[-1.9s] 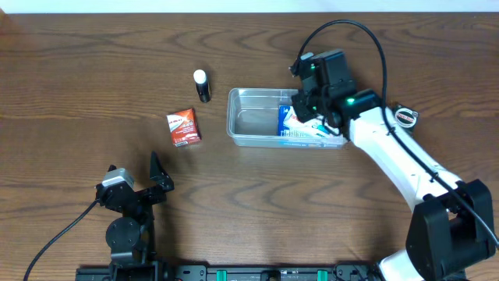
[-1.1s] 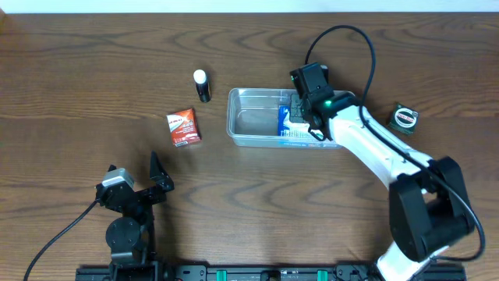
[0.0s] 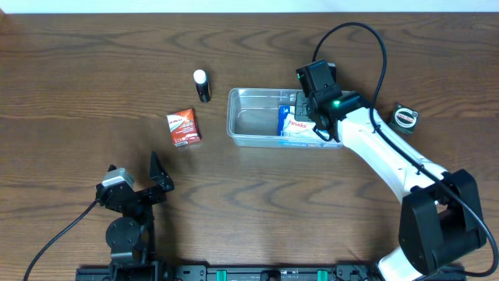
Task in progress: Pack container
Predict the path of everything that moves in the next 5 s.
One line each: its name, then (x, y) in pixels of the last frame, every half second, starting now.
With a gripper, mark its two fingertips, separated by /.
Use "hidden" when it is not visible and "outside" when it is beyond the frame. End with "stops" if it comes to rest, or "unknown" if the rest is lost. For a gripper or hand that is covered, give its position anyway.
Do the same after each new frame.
robot's right gripper: (311, 105)/(311, 105) (324, 112)/(324, 112) (324, 101)/(324, 101) (313, 107)/(313, 107) (312, 118)/(312, 118) (310, 113)/(310, 113) (311, 119)/(311, 119) (309, 125)/(309, 125) (308, 106)/(308, 106) (392, 86)/(392, 86) (398, 110)/(422, 120)

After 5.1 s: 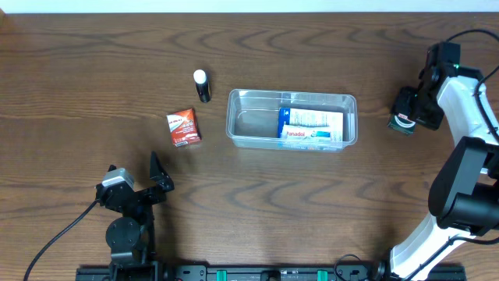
small dark green box with round white label: (404, 119) (404, 119) (404, 119) (404, 119) (403, 120) (408, 111) (387, 88) (337, 87) (322, 102) (326, 107) (331, 109)
robot's right gripper: (397, 112)/(421, 122) (400, 110)/(422, 121) (397, 107)/(421, 119) (398, 107)/(422, 119) (392, 117)/(414, 126) (394, 121)/(413, 130) (376, 81)/(398, 87) (314, 87)/(337, 87) (310, 104)/(332, 104) (316, 111)/(337, 111) (324, 109)/(345, 110)

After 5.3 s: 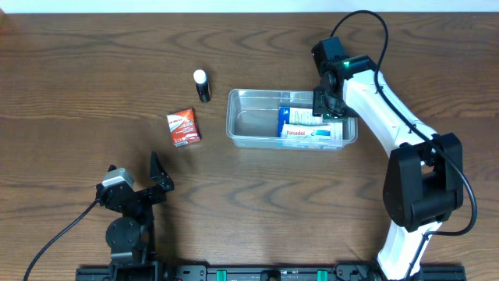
robot's left gripper: (113, 165)/(153, 154) (113, 165)/(153, 154) (113, 165)/(153, 154) (113, 165)/(153, 154) (113, 165)/(153, 154) (113, 165)/(153, 154) (113, 165)/(153, 154) (114, 165)/(153, 154) (135, 149)/(175, 151) (124, 136)/(168, 128) (140, 115)/(178, 105)
robot's right gripper: (323, 110)/(347, 111) (322, 109)/(348, 110) (327, 111)/(339, 111) (332, 111)/(332, 111) (331, 115)/(331, 115) (365, 75)/(382, 77) (415, 87)/(459, 102) stops

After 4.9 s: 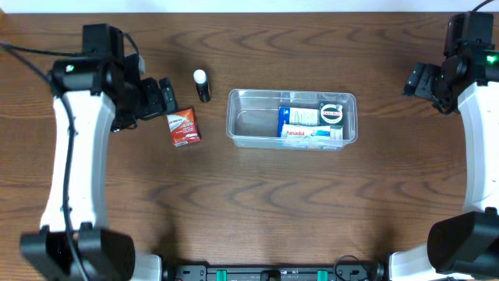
red medicine box: (183, 127) (183, 127) (183, 127) (183, 127) (183, 127) (183, 127) (182, 127) (178, 127) (203, 111) (252, 103) (272, 108)
robot's left gripper: (136, 114)/(176, 105) (155, 104)/(194, 101) (158, 116)/(194, 113) (162, 122)/(196, 116) (163, 123)/(196, 116) (166, 128)/(198, 121) (169, 128)/(193, 123) (163, 121)/(187, 116) (178, 108)/(204, 107) (242, 86)/(270, 89) (260, 97)/(285, 101)

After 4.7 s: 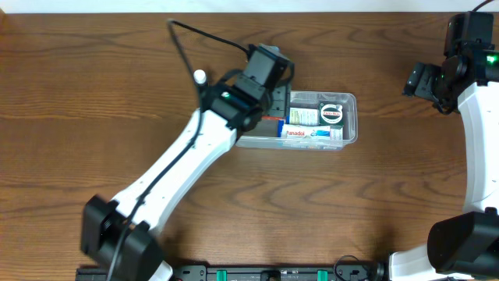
red medicine box: (272, 105) (272, 111) (271, 116) (270, 117) (270, 120) (268, 122) stops
robot's left gripper: (258, 90)/(285, 95) (258, 98)/(283, 102) (256, 107)/(280, 111) (253, 108)/(276, 111) (254, 108)/(277, 112) (253, 114)/(275, 118) (249, 113)/(277, 118) (253, 115)/(278, 119) (256, 109)/(281, 114) (266, 107)/(266, 107) (253, 106)/(254, 106)

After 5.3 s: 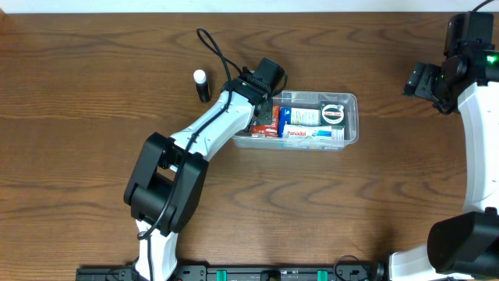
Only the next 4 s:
robot's left gripper: (251, 114)/(252, 114) (252, 115)/(253, 116) (254, 117)/(255, 117) (254, 111)/(254, 111) (216, 77)/(217, 77) (175, 54)/(176, 53) (176, 51)/(196, 47) (180, 61)/(203, 58) (186, 68)/(209, 66)

